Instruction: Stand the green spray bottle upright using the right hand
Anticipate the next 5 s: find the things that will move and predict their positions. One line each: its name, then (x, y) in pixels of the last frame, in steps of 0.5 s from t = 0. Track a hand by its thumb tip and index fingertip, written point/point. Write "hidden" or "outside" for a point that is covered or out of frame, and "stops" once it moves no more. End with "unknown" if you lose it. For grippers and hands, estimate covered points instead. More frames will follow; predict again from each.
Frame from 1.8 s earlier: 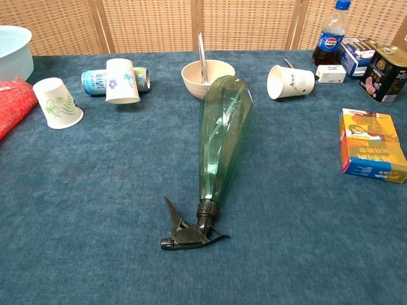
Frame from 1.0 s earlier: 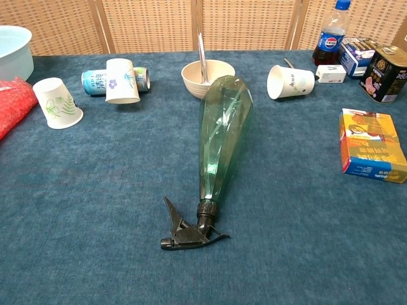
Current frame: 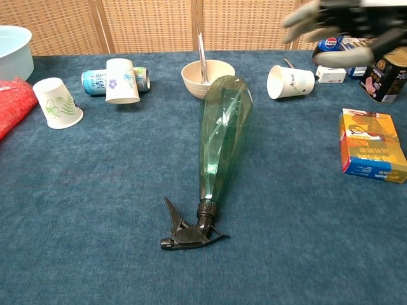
green spray bottle: (217, 151) (217, 151) (217, 151) (213, 146) (258, 149) (291, 153) (298, 154) (298, 154) (298, 154) (298, 154) (303, 160)
orange and blue carton: (372, 146) (372, 146) (372, 146) (372, 146) (372, 146) (382, 146) (389, 147) stops
five-fingered robot hand: (317, 59)/(284, 24) (230, 88)/(195, 53) (204, 99)/(173, 68) (212, 112)/(183, 85) (262, 120)/(233, 95) (291, 113)/(265, 86) (288, 134)/(252, 95) (274, 165)/(230, 121) (278, 180)/(234, 141) (287, 188)/(246, 152) (283, 191)/(258, 164)

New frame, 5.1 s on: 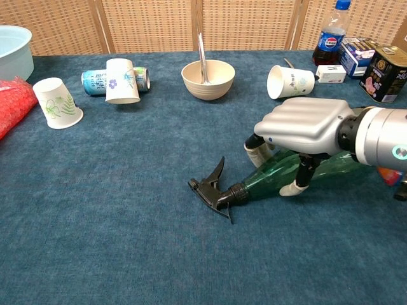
green spray bottle: (304, 162) (281, 147) (258, 69) (257, 44) (264, 43) (278, 51) (293, 58) (306, 61) (315, 63) (320, 65) (321, 67)
five-fingered robot hand: (282, 192)/(261, 166) (261, 176)/(242, 150) (229, 58)/(227, 26) (240, 7)/(243, 0) (254, 2)/(259, 0) (270, 18)/(278, 0) (288, 31)/(296, 0) (303, 35)/(311, 0) (312, 37)/(321, 0) (318, 38)/(326, 0) (321, 43)/(330, 0)

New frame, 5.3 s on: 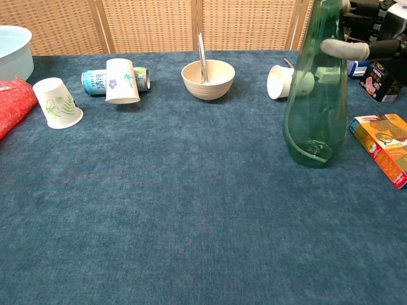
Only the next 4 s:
green spray bottle: (322, 69) (317, 66) (316, 66) (311, 71) stops
five-fingered robot hand: (322, 46)/(332, 0) (329, 44)/(336, 0) (327, 47)/(333, 3) (323, 55)/(328, 10) (319, 61)/(318, 18) (325, 54)/(312, 23) (350, 46)/(338, 14) outside outside

